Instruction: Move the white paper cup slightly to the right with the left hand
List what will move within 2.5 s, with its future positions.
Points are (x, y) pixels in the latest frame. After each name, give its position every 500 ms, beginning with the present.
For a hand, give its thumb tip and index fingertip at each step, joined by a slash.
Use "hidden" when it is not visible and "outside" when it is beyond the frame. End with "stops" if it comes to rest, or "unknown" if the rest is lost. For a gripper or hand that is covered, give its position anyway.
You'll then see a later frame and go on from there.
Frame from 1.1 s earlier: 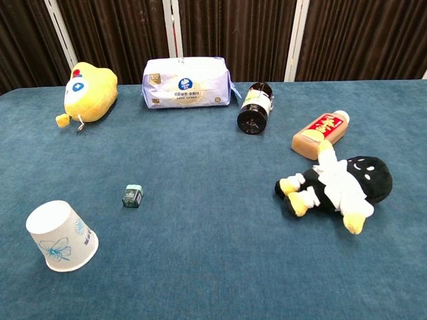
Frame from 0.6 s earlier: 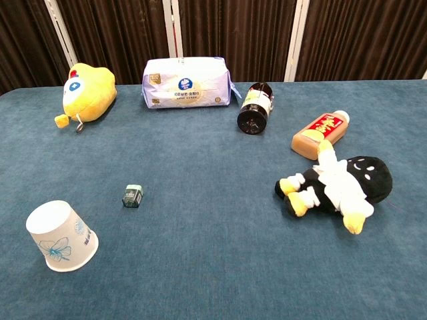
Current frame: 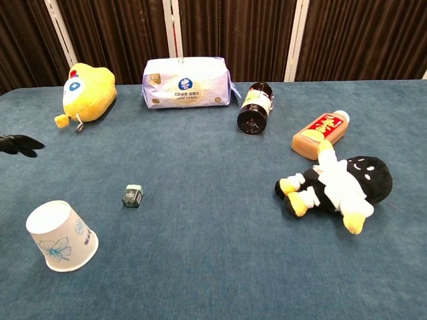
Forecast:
white paper cup with blue flower print: (63, 236) (66, 235) (72, 213) (103, 177) (129, 178) (133, 181)
left five-fingered robot hand: (0, 202)/(44, 146) (57, 248)/(87, 196) (73, 219)/(87, 188) (104, 183)/(114, 153) (120, 188)/(134, 147) (98, 197)/(125, 128)

